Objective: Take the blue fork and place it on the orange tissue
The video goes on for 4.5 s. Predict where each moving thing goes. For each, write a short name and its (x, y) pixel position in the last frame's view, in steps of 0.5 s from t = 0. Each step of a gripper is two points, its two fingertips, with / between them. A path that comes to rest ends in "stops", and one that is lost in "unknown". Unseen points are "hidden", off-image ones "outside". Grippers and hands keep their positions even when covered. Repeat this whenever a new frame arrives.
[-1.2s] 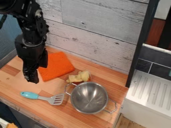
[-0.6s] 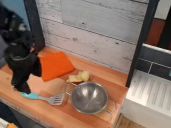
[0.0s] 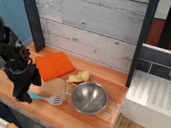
spatula with blue handle: (44, 98) (44, 98) (43, 99) (42, 98) (35, 83) (27, 60) (40, 54) (54, 59) (56, 63) (56, 65)
black robot gripper: (29, 103)/(39, 85) (31, 105)/(39, 90) (32, 103)/(38, 93) (31, 100)/(35, 93) (22, 87)/(26, 79) (15, 66)/(18, 59) (30, 59)/(32, 53) (44, 62)/(47, 56) (46, 67)/(51, 59) (45, 68)/(52, 58)

